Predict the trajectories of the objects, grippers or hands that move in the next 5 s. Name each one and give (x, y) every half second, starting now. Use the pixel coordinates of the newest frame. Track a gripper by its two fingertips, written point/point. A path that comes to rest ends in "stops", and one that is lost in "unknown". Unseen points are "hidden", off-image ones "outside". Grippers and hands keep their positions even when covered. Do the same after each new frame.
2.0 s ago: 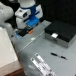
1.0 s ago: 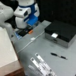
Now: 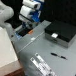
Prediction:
white spiral notebook: (2, 48) (2, 48) (2, 48) (2, 48) (2, 48) (2, 48) (2, 48) (2, 48) (3, 48) (4, 47) (9, 45)
gripper: (24, 28)/(30, 27) (22, 28)/(26, 29) (18, 29)/(22, 31) (14, 28)/(17, 31) (8, 31)/(12, 34) (8, 31)/(12, 34) (4, 36)/(9, 37) (2, 37)/(7, 38) (3, 37)/(5, 38) (5, 37)/(5, 37) (12, 34)/(12, 34)

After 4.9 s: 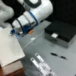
white spiral notebook: (8, 45) (16, 43) (24, 41) (32, 38) (34, 45) (35, 50) (36, 54) (37, 56) (40, 60) (43, 65) (46, 69)
gripper: (10, 35)/(10, 35) (20, 30)/(20, 30) (29, 26)/(29, 27) (32, 28)/(32, 28) (36, 33)/(35, 33) (36, 40)/(35, 41) (37, 43)/(37, 43) (38, 46)/(38, 46) (39, 48)/(38, 48) (39, 49)/(38, 49) (40, 49)/(37, 50)

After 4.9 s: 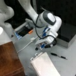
gripper: (40, 49)/(37, 50) (41, 48)/(36, 50) (41, 41)/(37, 43) (38, 37)/(36, 38) (34, 33)/(35, 33) (32, 31)/(36, 30) (28, 30)/(33, 28) (23, 30)/(29, 27) (22, 31)/(29, 27) (23, 31)/(29, 27) (27, 32)/(30, 30)

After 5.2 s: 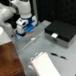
gripper: (28, 33)/(29, 32) (30, 35)/(30, 35) (30, 36)/(30, 36) (31, 38)/(31, 38) (31, 38)/(31, 38) (31, 40)/(31, 40) (33, 42)/(33, 42) (32, 42)/(32, 42) (31, 40)/(31, 40) (31, 38)/(31, 38) (32, 36)/(32, 36)

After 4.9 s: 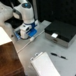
gripper: (32, 36)/(32, 36) (32, 34)/(32, 34) (31, 32)/(31, 32) (30, 33)/(33, 30) (32, 32)/(38, 27) (39, 31)/(45, 25) (45, 31)/(50, 24) (50, 32)/(54, 23) (50, 35)/(54, 25) (52, 35)/(57, 26) (53, 38)/(57, 29)

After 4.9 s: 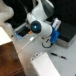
black box lid with white tab: (62, 29) (62, 29) (62, 29) (62, 29) (62, 29) (62, 29) (62, 29) (62, 29) (62, 29) (63, 28) (64, 26)
gripper: (52, 37)/(57, 29) (53, 39)/(57, 30) (52, 39)/(56, 31) (52, 38)/(55, 30) (52, 38)/(55, 30) (53, 38)/(56, 30) (54, 37)/(57, 31) (56, 35)/(57, 33) (56, 35)/(57, 34) (58, 33)/(58, 32) (59, 29)/(59, 28)

